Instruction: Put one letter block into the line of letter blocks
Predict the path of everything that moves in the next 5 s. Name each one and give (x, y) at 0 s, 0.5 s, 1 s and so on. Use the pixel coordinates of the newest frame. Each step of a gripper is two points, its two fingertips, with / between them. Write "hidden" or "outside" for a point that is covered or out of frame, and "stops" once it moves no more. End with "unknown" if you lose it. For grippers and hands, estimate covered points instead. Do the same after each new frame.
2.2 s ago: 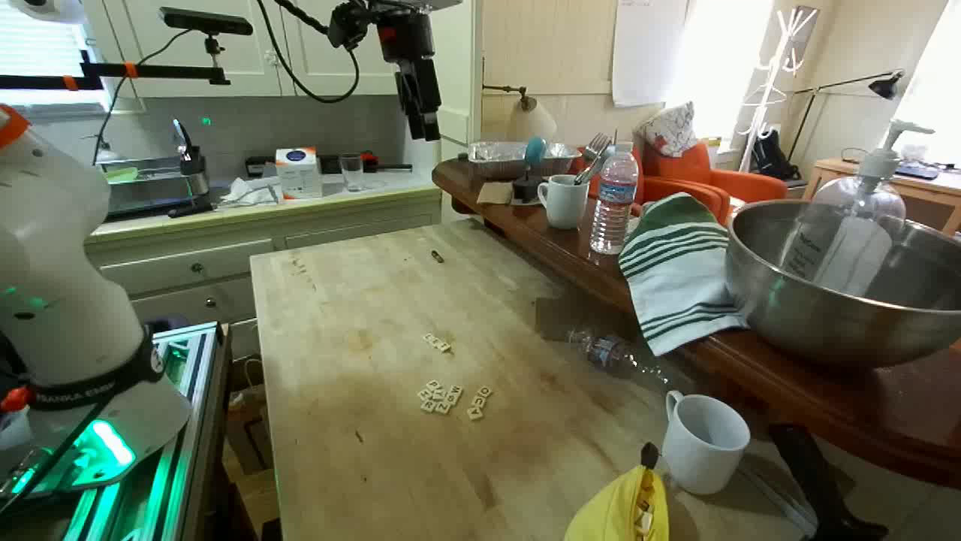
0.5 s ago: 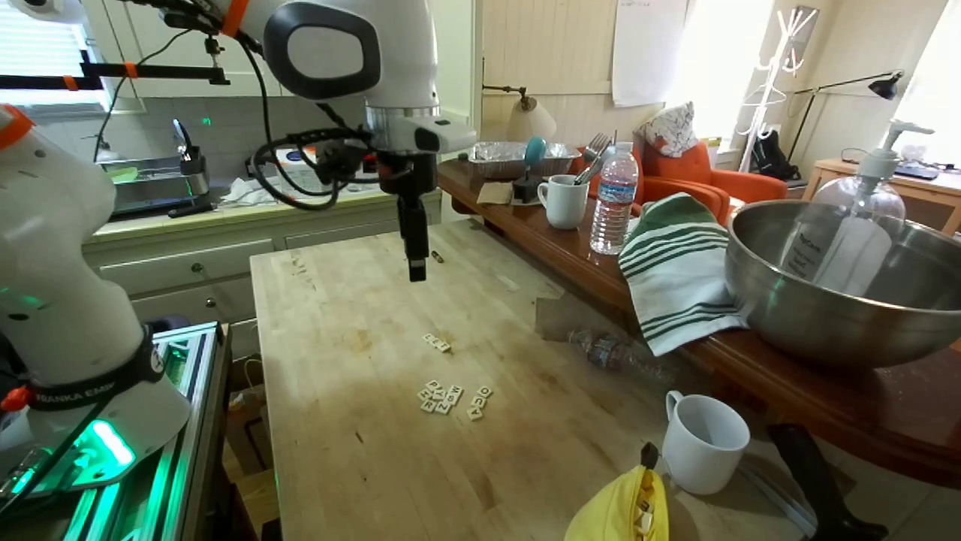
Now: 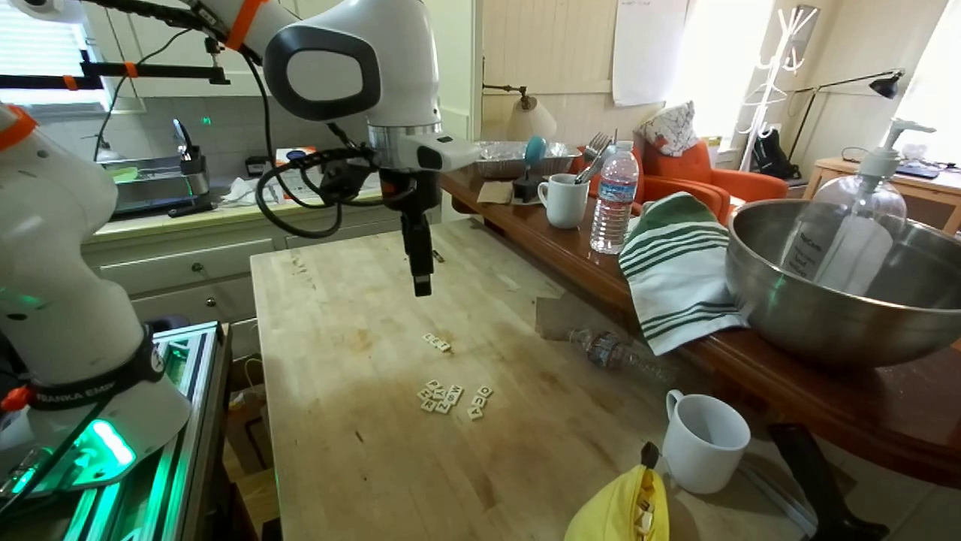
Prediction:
gripper: (424, 296)/(417, 268) (419, 319)/(415, 288) (418, 366)/(415, 329) (432, 384)/(431, 362) (442, 385)/(442, 384) (451, 390)/(451, 390) (455, 396)/(455, 395) (460, 398)/(459, 398) (465, 391)/(465, 391) stops

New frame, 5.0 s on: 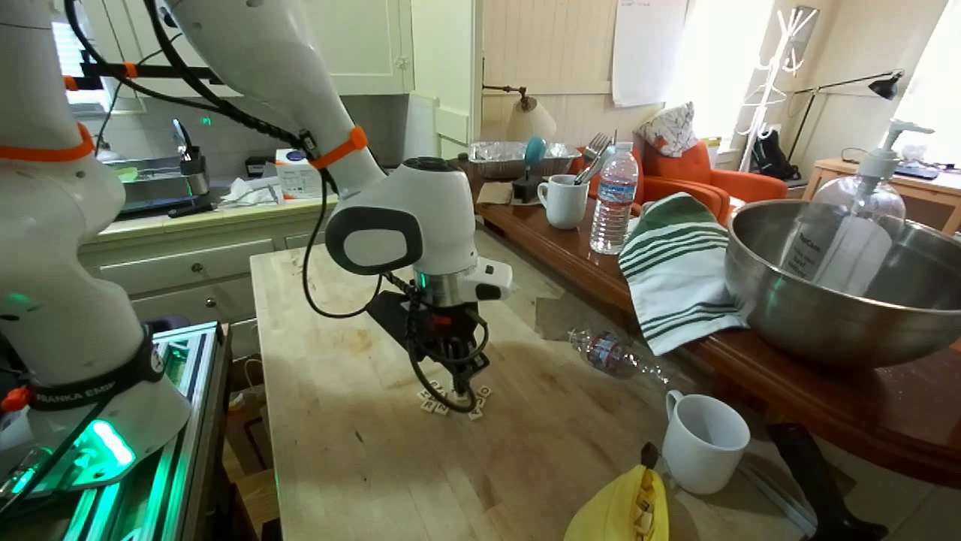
cream letter tile: (461, 395) (461, 395) (461, 395) (461, 395) (461, 395) (462, 392) (463, 386) (467, 386) (471, 383) (470, 377) (463, 371)
gripper: (463, 390)/(462, 390) (464, 382)/(464, 382) (453, 386)/(453, 386) (457, 386)/(457, 386) (461, 396)/(461, 396) (464, 396)/(464, 396) (464, 387)/(464, 387) (469, 387)/(469, 386) (474, 380)/(474, 380) (473, 377)/(472, 377) (466, 370)/(465, 370)

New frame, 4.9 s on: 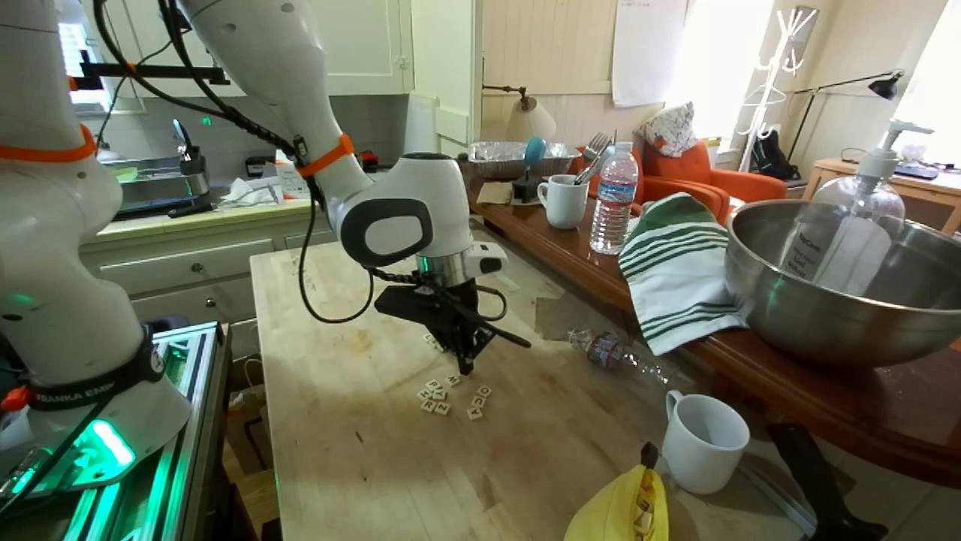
gripper: (468, 372)/(467, 372) (460, 365)/(460, 365) (460, 352)/(459, 352) (455, 356)/(455, 356) (445, 357)/(445, 357) (446, 356)/(446, 356) (455, 360)/(455, 360) (457, 366)/(457, 366) (457, 365)/(457, 364) stops

